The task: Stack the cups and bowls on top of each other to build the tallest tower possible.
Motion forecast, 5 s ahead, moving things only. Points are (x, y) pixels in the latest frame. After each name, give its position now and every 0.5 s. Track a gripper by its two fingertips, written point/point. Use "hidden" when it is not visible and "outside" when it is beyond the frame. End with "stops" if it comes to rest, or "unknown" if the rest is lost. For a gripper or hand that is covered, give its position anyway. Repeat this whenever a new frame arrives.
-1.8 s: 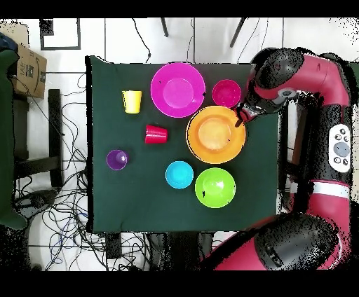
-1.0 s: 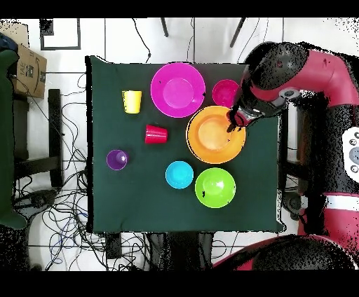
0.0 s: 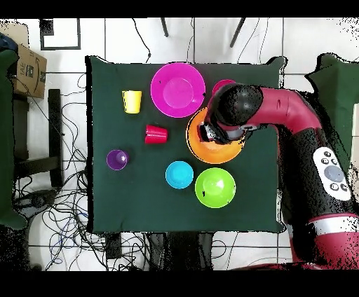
gripper: (206, 140)/(217, 137) (205, 149)/(217, 147) (186, 156)/(198, 156) (163, 152)/(175, 154) (156, 140)/(168, 144) (161, 134)/(172, 138) (163, 133)/(174, 137) (161, 133)/(171, 137) (162, 130)/(171, 135) (171, 129)/(179, 136) (178, 136)/(186, 142)

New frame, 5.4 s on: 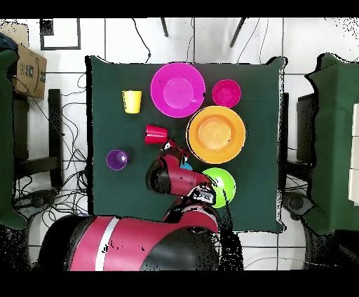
red cup: (156, 134) (156, 134) (156, 134) (151, 131) (148, 130) (146, 131) stops
gripper: (178, 138)/(186, 144) (178, 136)/(185, 142) (177, 136)/(185, 142) (171, 133)/(179, 140) (165, 127)/(172, 134) (164, 122)/(172, 129) (163, 116)/(171, 123) (163, 117)/(171, 124) (166, 124)/(174, 131) stops

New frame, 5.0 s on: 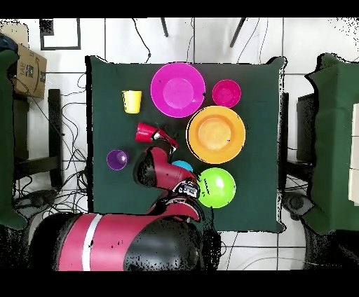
gripper: (168, 124)/(176, 131) (164, 121)/(172, 127) (161, 114)/(169, 121) (161, 113)/(169, 120) (166, 120)/(173, 127) (168, 122)/(175, 129) (166, 120)/(173, 126) (164, 114)/(171, 121) (165, 113)/(172, 121) (175, 112)/(181, 120) (176, 116)/(182, 123)

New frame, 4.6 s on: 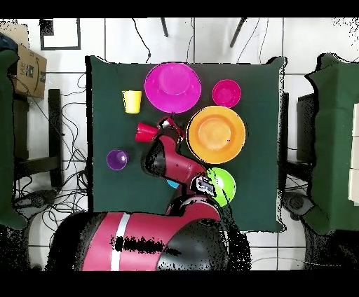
large magenta bowl: (173, 88) (172, 91) (174, 81) (175, 74) (176, 70) stops
purple cup: (117, 160) (117, 160) (117, 160) (117, 160) (117, 160) (117, 160) (117, 160) (117, 160) (117, 160) (117, 160) (111, 167)
gripper: (176, 113)/(183, 120) (176, 116)/(182, 123) (175, 114)/(181, 121) (171, 109)/(178, 116) (169, 104)/(176, 112) (168, 108)/(175, 116) (165, 110)/(172, 117) (166, 101)/(173, 108) (163, 104)/(170, 111) (140, 130)/(149, 136) (130, 141)/(140, 145)

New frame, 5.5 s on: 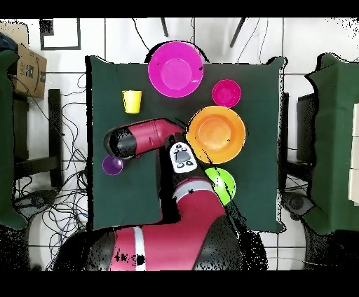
large magenta bowl: (176, 69) (176, 69) (176, 69) (176, 69) (176, 69) (176, 69) (176, 69) (176, 69) (177, 67) (177, 63) (177, 61)
red cup: (132, 147) (132, 146) (133, 145) (134, 144) (135, 143) (135, 142) (136, 140) stops
gripper: (128, 136)/(139, 136) (125, 132)/(136, 130) (123, 126)/(133, 124) (131, 126)/(140, 121) (130, 125)/(139, 120) (131, 117)/(140, 112) (137, 108)/(147, 102) (147, 104)/(157, 99) (156, 103)/(165, 97) (156, 94)/(165, 89) (156, 93)/(165, 87)

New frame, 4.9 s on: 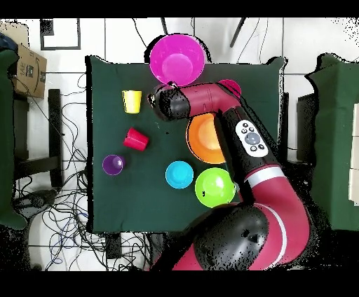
large magenta bowl: (177, 61) (177, 62) (177, 64) (177, 64) (177, 64) (177, 64) (177, 64) (177, 64) (176, 64) (173, 67) (183, 77)
gripper: (156, 93)/(165, 87) (155, 93)/(164, 88) (156, 97)/(165, 92) (156, 96)/(166, 90) (157, 87)/(167, 82) (157, 86)/(167, 81) (157, 89)/(167, 84) (157, 90)/(166, 85) (159, 92)/(168, 87) (162, 93)/(171, 89) (166, 92)/(175, 87)

